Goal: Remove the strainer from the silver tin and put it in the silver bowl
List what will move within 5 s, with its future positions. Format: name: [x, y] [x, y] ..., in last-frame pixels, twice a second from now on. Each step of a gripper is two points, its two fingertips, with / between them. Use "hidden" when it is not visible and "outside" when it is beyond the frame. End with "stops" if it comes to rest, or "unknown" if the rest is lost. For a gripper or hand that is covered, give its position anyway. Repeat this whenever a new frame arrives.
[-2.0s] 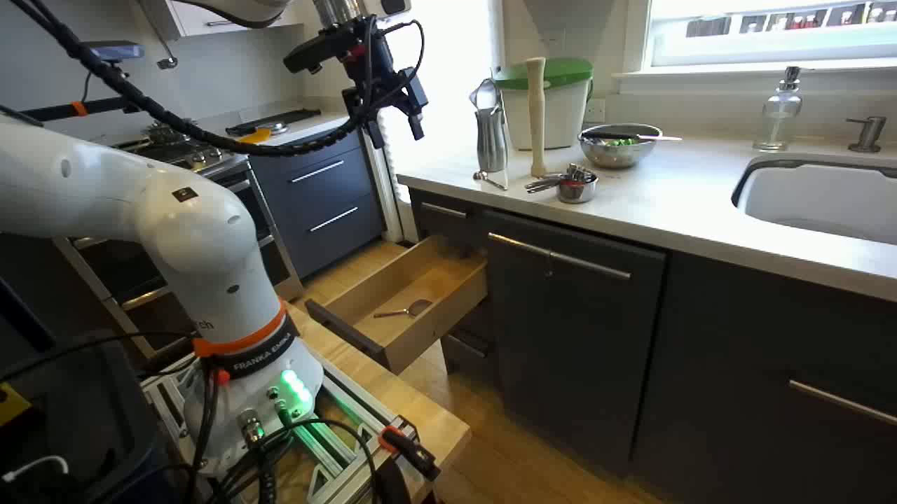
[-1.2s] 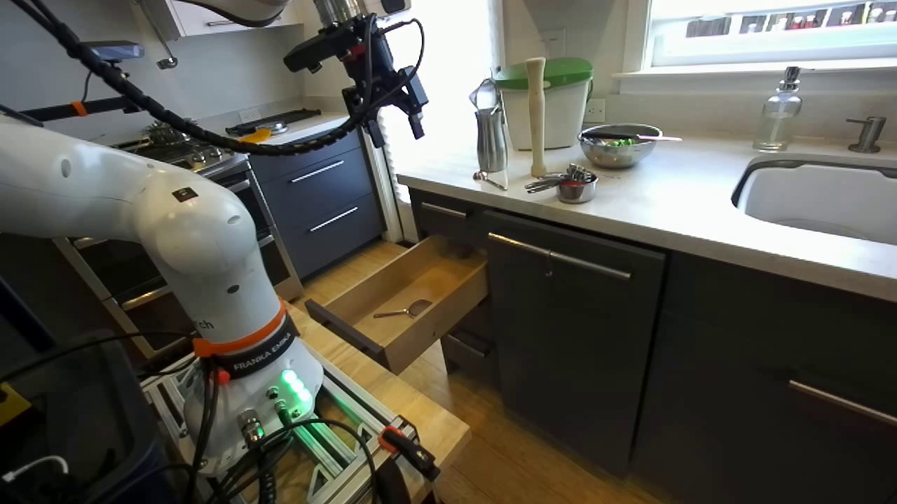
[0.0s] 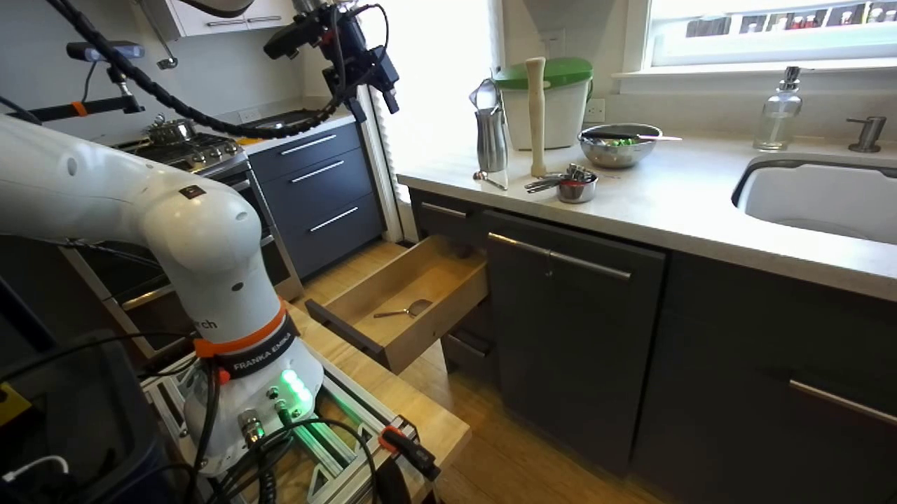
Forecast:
gripper: [397, 113]/[366, 122] [382, 106]/[355, 118] [394, 108]/[368, 115] [446, 101]/[419, 98] [463, 85]/[436, 83] [462, 81]/[435, 80] [488, 57]/[461, 63] [492, 56]/[464, 62] [491, 57]/[465, 64] [492, 67]/[466, 67] [497, 66]/[473, 66]

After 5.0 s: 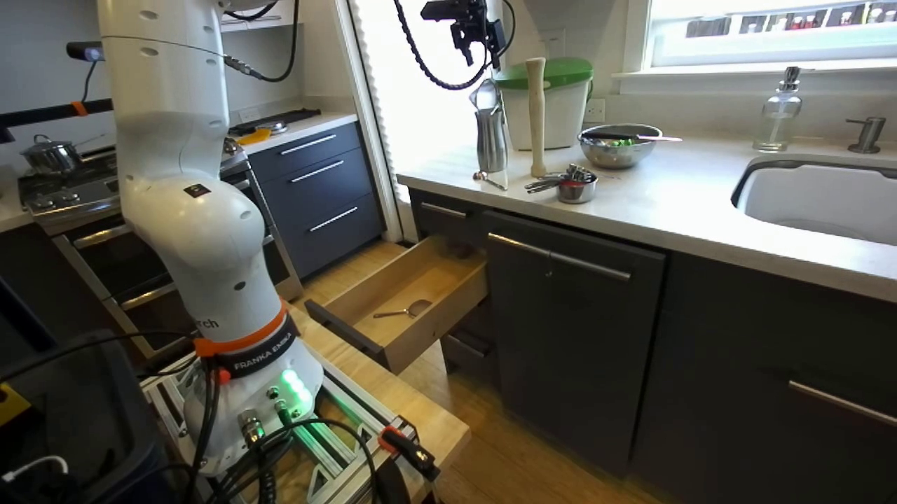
metal mesh strainer: [488, 108] [488, 108] [488, 108] [486, 109] [486, 105] [484, 93] [484, 80] [484, 67] [486, 50] [493, 23] [509, 2]
gripper: [497, 66]/[473, 66] [494, 70]/[484, 69] [495, 70]/[489, 70] [494, 70]/[493, 70] [494, 66]/[493, 66] [491, 52]/[490, 52] [489, 37]/[488, 37] [490, 20]/[489, 20] outside outside outside

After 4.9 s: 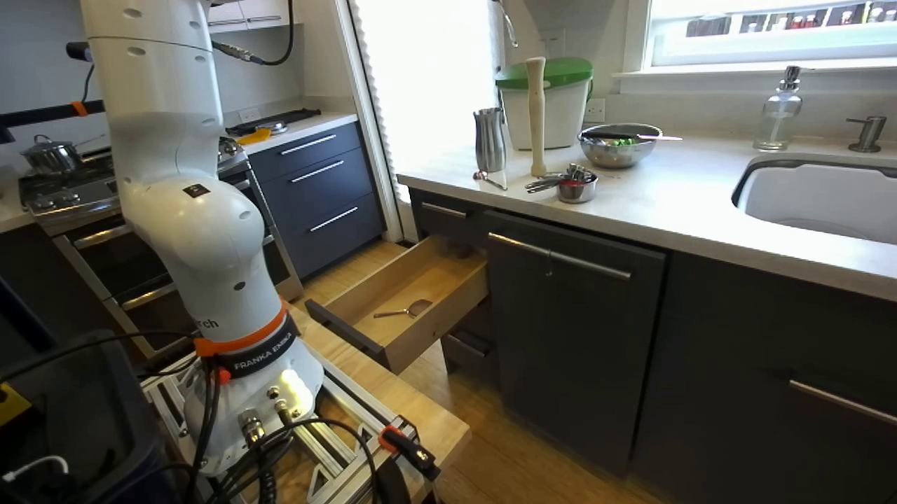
metal mesh strainer: [499, 3] [538, 1] [572, 1] [591, 15] [595, 19] [585, 23] [587, 26] [593, 27] [597, 28] [600, 29] [600, 35]
gripper: outside outside outside outside outside outside outside outside outside outside [581, 14]/[580, 16]

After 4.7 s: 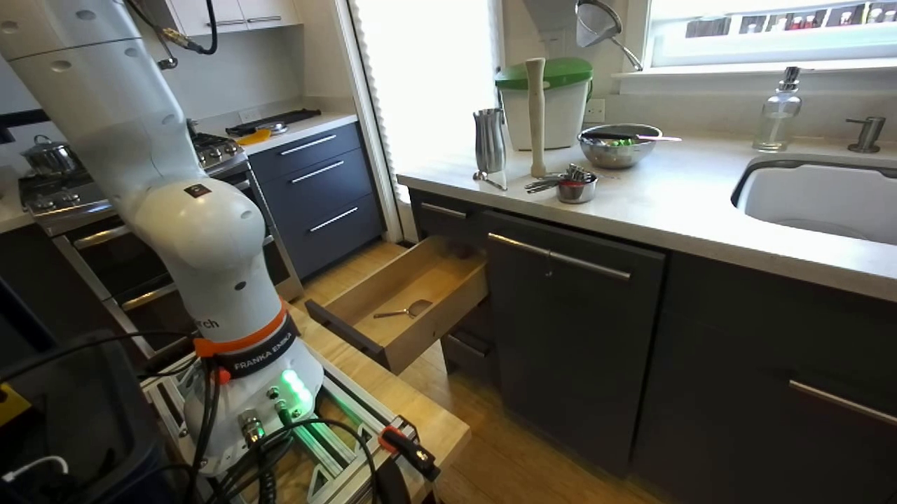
metal mesh strainer: [601, 29] [599, 38] [597, 46] [596, 54] [604, 70] [601, 98] [605, 82] [614, 78] [627, 89] [629, 106] [626, 109]
gripper: outside [588, 25]/[587, 27] [590, 28]/[589, 30] [573, 28]/[572, 30] [583, 42]/[582, 44] [582, 70]/[581, 71] [583, 71]/[582, 72] [593, 38]/[593, 40] [610, 65]/[609, 67] [610, 79]/[609, 80] [606, 79]/[605, 80]

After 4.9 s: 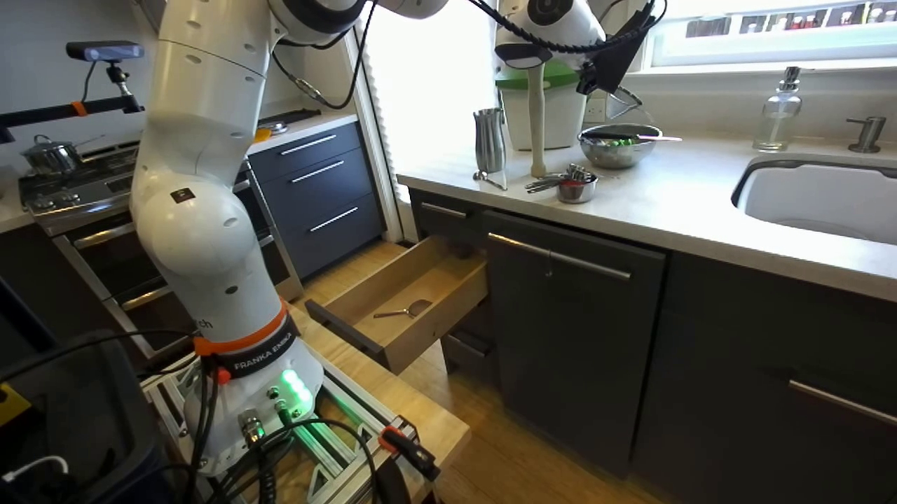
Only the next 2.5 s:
metal mesh strainer: [625, 108] [630, 116] [634, 124] [640, 123] stops
gripper: [606, 79]/[605, 80] [610, 89]/[609, 91] [616, 96]/[615, 98] [622, 86]/[611, 105] [624, 62]/[603, 97] [620, 31]/[599, 70]

